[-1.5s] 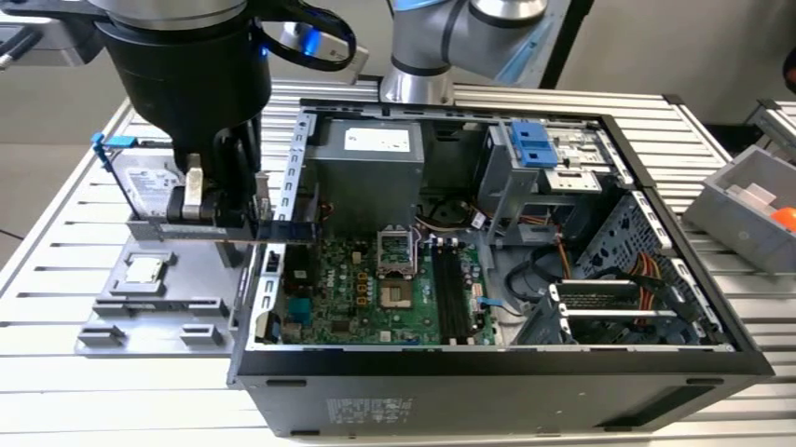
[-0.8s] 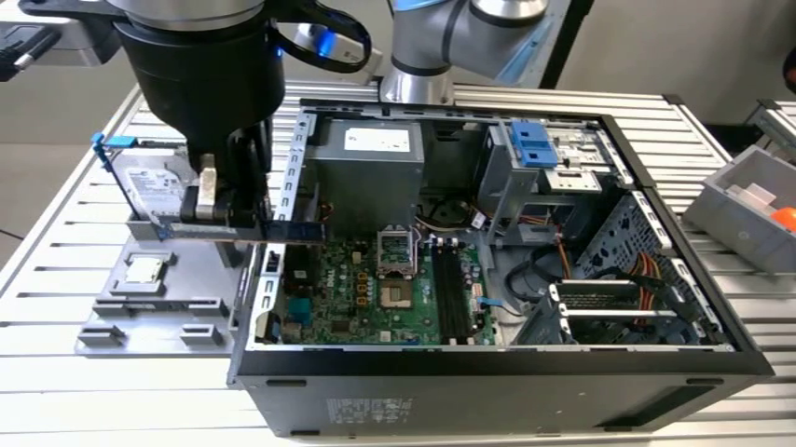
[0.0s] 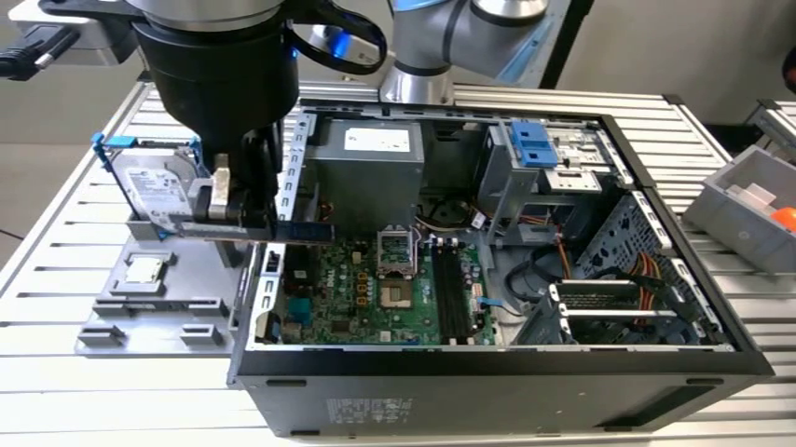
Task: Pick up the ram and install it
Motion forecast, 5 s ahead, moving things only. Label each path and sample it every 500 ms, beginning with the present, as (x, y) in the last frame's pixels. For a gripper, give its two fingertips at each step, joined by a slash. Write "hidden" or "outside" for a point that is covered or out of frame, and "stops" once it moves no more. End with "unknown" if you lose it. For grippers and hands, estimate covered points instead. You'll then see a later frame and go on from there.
blue RAM stick: (254, 231) (263, 231) (273, 231) (283, 231) (293, 231) (304, 231) (315, 231) (327, 231) (337, 231) (347, 231) (356, 231)
gripper: (266, 231)/(266, 231) (274, 231)/(274, 231) (284, 231)/(284, 231) (295, 231)/(295, 231) (305, 231)/(305, 231) (316, 231)/(316, 231) (326, 231)/(326, 231) (339, 231)/(339, 231) (349, 231)/(349, 231) (358, 232)/(358, 232) (367, 232)/(367, 232)

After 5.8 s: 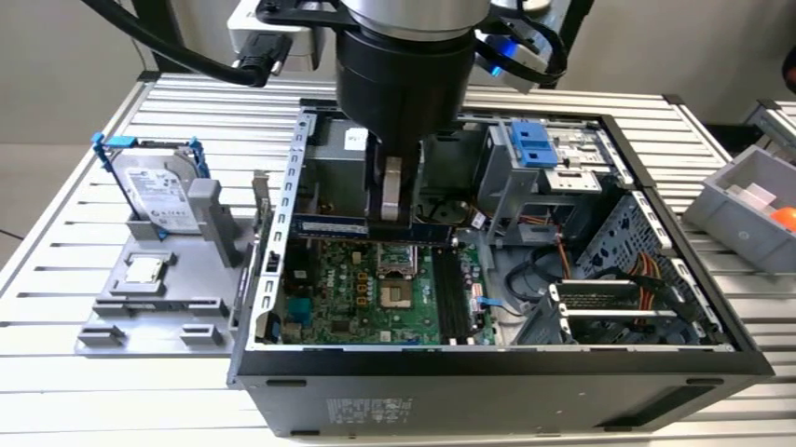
blue RAM stick: (372, 231) (381, 231) (391, 231) (399, 231) (407, 231) (415, 231) (422, 231) (430, 231) (438, 231) (446, 231) (454, 231)
gripper: (383, 232)/(383, 232) (392, 232)/(392, 232) (401, 232)/(401, 232) (409, 232)/(409, 232) (417, 232)/(417, 232) (425, 232)/(425, 232) (433, 232)/(433, 232) (439, 232)/(439, 232) (445, 232)/(445, 232) (452, 232)/(452, 232) (460, 232)/(460, 232)

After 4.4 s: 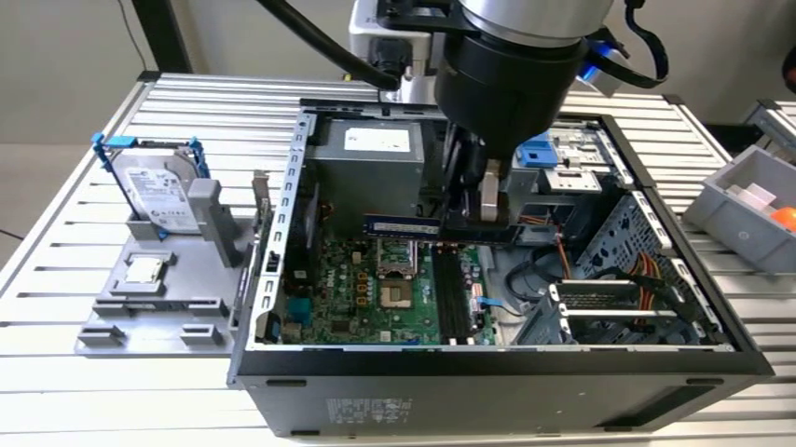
blue RAM stick: (444, 231) (453, 231) (461, 231) (469, 231) (478, 231) (486, 231) (489, 227) (491, 222) (493, 218) (496, 214) (499, 211)
gripper: (450, 232)/(450, 232) (459, 232)/(459, 232) (468, 232)/(468, 232) (477, 233)/(477, 233) (485, 233)/(485, 233) (492, 232)/(492, 232) (496, 230)/(496, 230) (498, 225)/(498, 225) (499, 219)/(499, 219) (500, 215)/(500, 215) (502, 211)/(502, 211)

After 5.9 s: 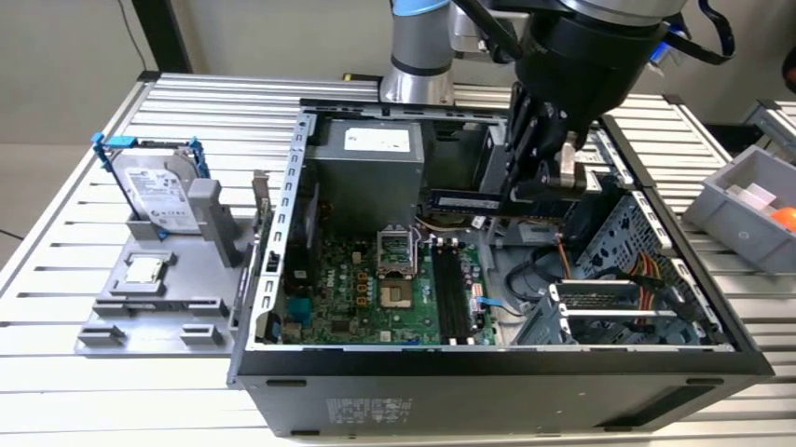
blue RAM stick: (504, 205) (506, 201) (509, 198) (512, 195) (514, 192) stops
gripper: (508, 208)/(508, 208) (510, 205)/(510, 205) (509, 197)/(509, 197) (512, 194)/(512, 194) (521, 194)/(521, 194) stops

